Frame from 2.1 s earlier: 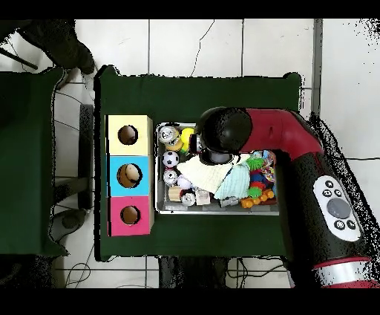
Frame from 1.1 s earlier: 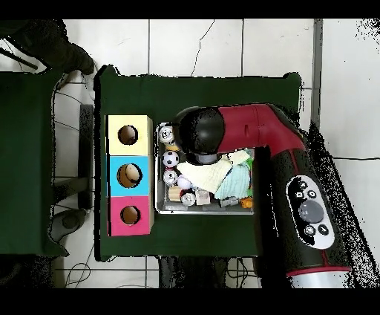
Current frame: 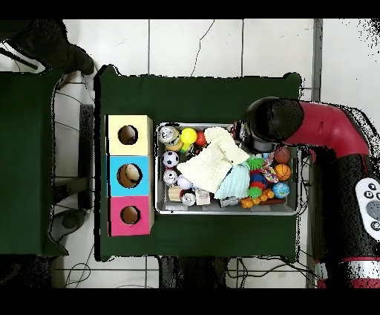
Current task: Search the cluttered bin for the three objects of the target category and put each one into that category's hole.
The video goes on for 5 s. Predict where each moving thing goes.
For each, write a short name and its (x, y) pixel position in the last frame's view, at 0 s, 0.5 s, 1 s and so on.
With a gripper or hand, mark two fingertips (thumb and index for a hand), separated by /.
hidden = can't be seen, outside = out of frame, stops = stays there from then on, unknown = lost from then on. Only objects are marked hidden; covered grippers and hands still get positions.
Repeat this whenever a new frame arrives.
gripper: (250, 136)/(250, 136) (263, 142)/(263, 142) (272, 142)/(272, 142) (274, 143)/(274, 143) (275, 144)/(275, 144) (279, 144)/(279, 144) (279, 144)/(279, 144) (278, 145)/(278, 145) (278, 144)/(278, 144) (277, 145)/(277, 145) (278, 147)/(278, 147)

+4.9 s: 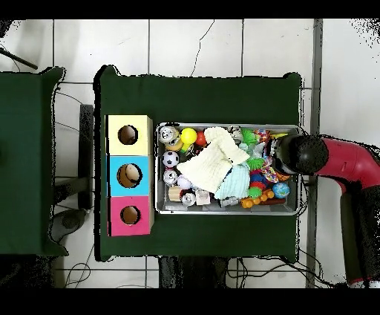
human hand: outside outside outside (0, 115)/(1, 122) (1, 173)/(2, 180) outside outside outside outside outside outside
gripper: (278, 147)/(278, 147) (280, 149)/(280, 149) (280, 149)/(280, 149) (281, 148)/(281, 148) (281, 148)/(281, 148) (281, 149)/(281, 149) (281, 149)/(281, 149) (279, 149)/(284, 150) (275, 149)/(288, 150) (271, 148)/(283, 149) (254, 148)/(266, 148)

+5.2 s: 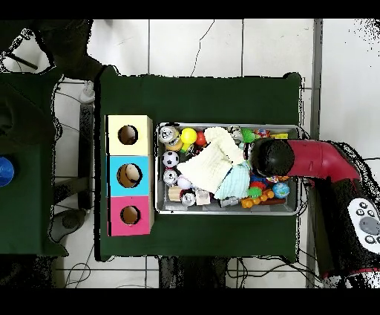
multicoloured candy packet: (270, 174) (270, 174) hidden hidden hidden hidden (270, 178) (268, 179) (265, 180) stops
gripper: (251, 149)/(263, 149) (248, 149)/(260, 150) (262, 155)/(273, 157) (261, 162)/(272, 165) (255, 159)/(266, 161) (263, 162)/(274, 165) (269, 173)/(280, 176) (262, 176)/(272, 179) (251, 179)/(261, 182) stops

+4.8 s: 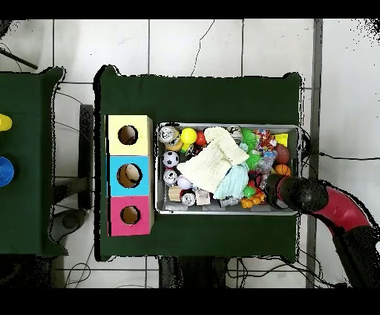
multicoloured candy packet: (264, 180) hidden hidden hidden (269, 174) (270, 174) (270, 174) (270, 174) (270, 174) (270, 174) hidden
gripper: (253, 178)/(262, 181) (254, 178)/(263, 181) (252, 169)/(262, 172) (255, 169)/(266, 170) (278, 166)/(290, 166) (302, 162)/(315, 163) (294, 161)/(307, 161) (281, 161)/(293, 161) (282, 164)/(294, 163) (283, 166)/(296, 165) (281, 164)/(293, 163)

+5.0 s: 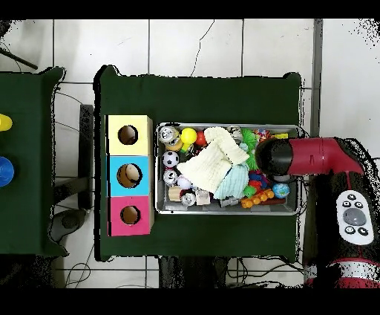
gripper: (281, 164)/(293, 163) (278, 164)/(291, 163) (272, 163)/(284, 161) (266, 161)/(277, 159) (260, 165)/(271, 165) (258, 166)/(269, 166) (256, 167)/(267, 167) (256, 167)/(267, 167) (258, 167)/(269, 168) (264, 164)/(275, 166) (266, 162)/(277, 165)

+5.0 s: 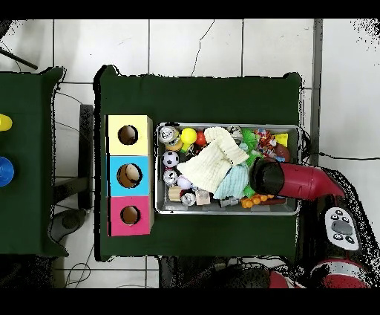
gripper: (266, 162)/(277, 165) (267, 162)/(279, 165) (275, 168)/(287, 172) (289, 167)/(302, 171) (296, 159)/(309, 163) (289, 157)/(301, 160) (282, 158)/(295, 162) (276, 160)/(288, 163) (272, 162)/(284, 165) stops

